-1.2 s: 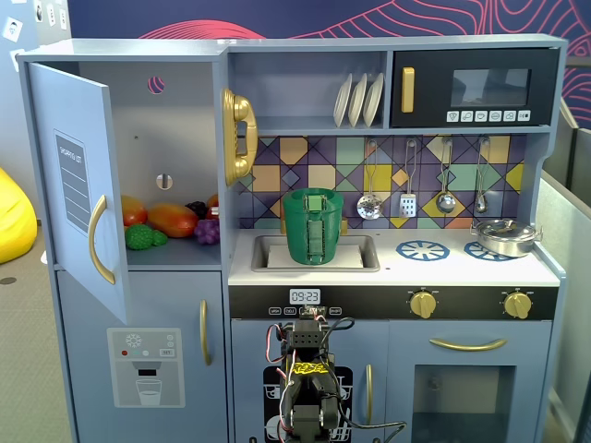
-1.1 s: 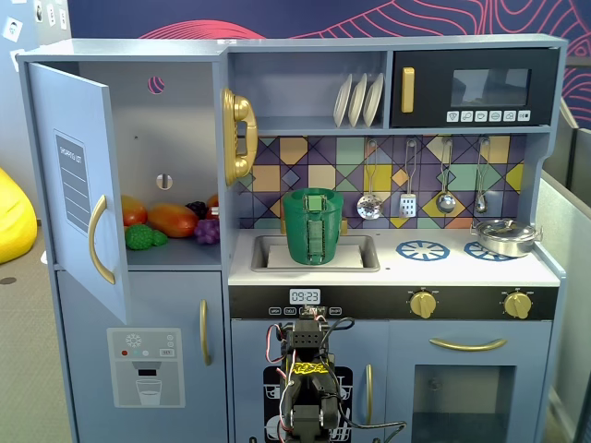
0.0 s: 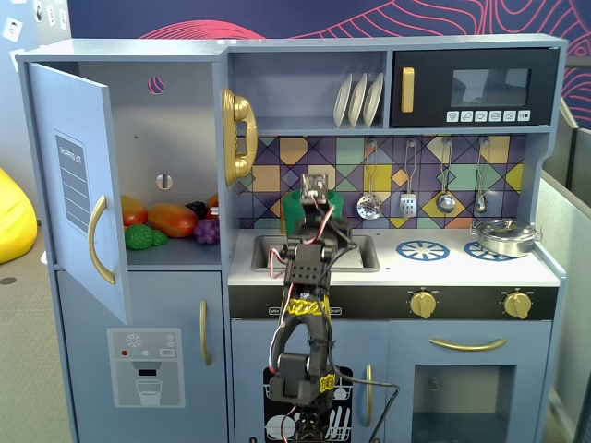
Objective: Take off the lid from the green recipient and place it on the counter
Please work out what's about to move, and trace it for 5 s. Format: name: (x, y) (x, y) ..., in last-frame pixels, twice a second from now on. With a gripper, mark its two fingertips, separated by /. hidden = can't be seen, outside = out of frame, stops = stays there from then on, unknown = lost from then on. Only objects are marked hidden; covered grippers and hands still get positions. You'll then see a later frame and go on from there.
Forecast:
green round lid: (313, 200) (313, 200) (313, 200) (313, 200) (312, 192) (357, 190) (423, 221) (412, 252) (409, 258) stops
black robot gripper: (299, 221)/(337, 223) (296, 205)/(332, 205) (307, 202)/(328, 202) (305, 202)/(324, 202) (304, 194)/(322, 194) (344, 192)/(361, 195) (403, 220)/(418, 225) (395, 249)/(411, 253) (385, 251)/(404, 256) (349, 234)/(378, 245) (314, 312)/(332, 314)

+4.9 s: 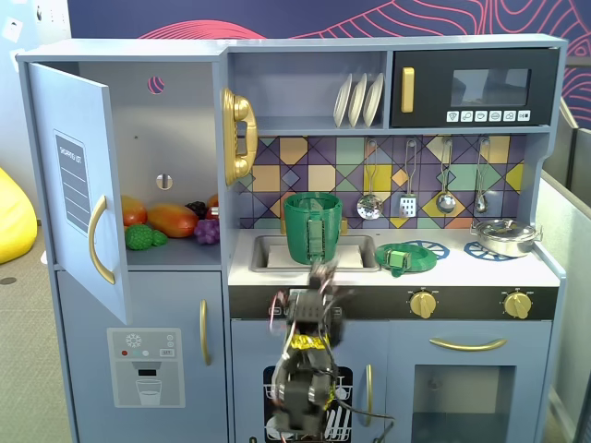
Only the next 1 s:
black robot gripper: (315, 304)/(335, 306) (308, 343)/(318, 343) (307, 343)/(317, 343)

